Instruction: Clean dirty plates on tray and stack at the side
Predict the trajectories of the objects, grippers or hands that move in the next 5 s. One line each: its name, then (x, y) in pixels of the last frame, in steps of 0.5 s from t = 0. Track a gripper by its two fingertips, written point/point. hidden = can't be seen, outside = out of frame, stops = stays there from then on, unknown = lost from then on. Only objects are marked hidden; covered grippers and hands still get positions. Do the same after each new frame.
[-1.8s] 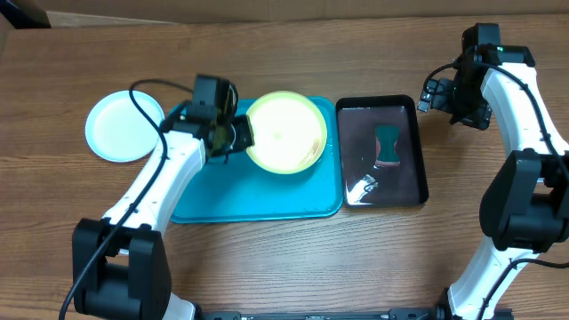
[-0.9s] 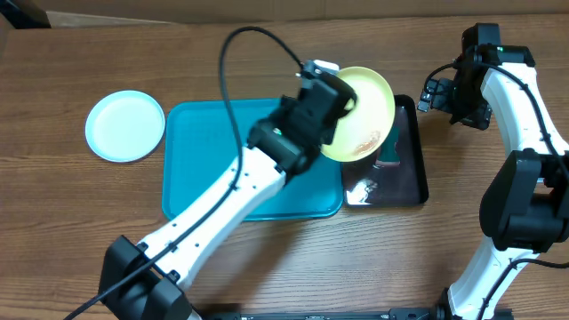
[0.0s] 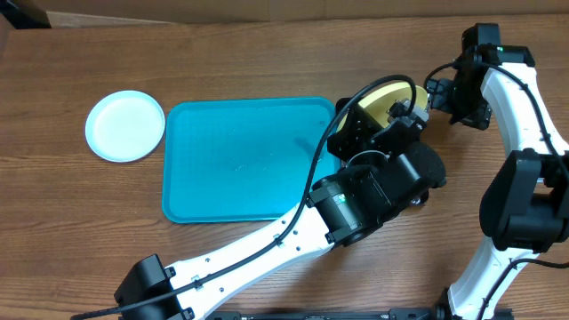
yellow plate: (380, 116) (377, 109) (377, 109) (376, 113) (299, 105) (149, 93) (118, 113) (122, 122) stops
robot's left gripper: (354, 104)/(354, 104) (352, 95)/(352, 95) (346, 90)/(346, 90) (336, 109)/(336, 109) (255, 108)/(255, 108) (123, 124)/(123, 124) (81, 139)/(81, 139) (86, 153)/(103, 130) (123, 108)/(155, 84) (144, 103)/(178, 83) (144, 103)/(178, 83)

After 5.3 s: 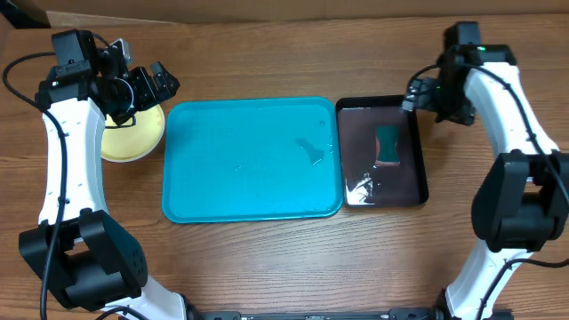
robot's right gripper: (406, 109)/(447, 118) (407, 73)/(462, 77) (507, 138)/outside (485, 198)/(556, 187) (427, 177)/(483, 164) (401, 184)/(448, 172) (394, 191)/(440, 176) (393, 191)/(440, 175) (396, 190)/(444, 175) (403, 187)/(451, 175) (403, 187)/(451, 175)

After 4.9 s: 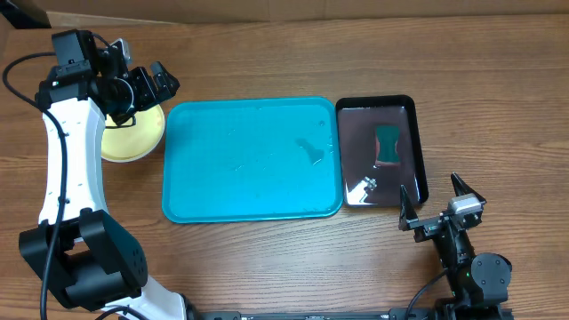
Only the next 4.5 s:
robot's left gripper: (144, 103)/(177, 83) (132, 83)/(176, 68) (109, 97)/(165, 88) (141, 168)/(191, 163) (124, 170)/(184, 177) (136, 177)/(185, 174) (146, 193)/(191, 184) stops

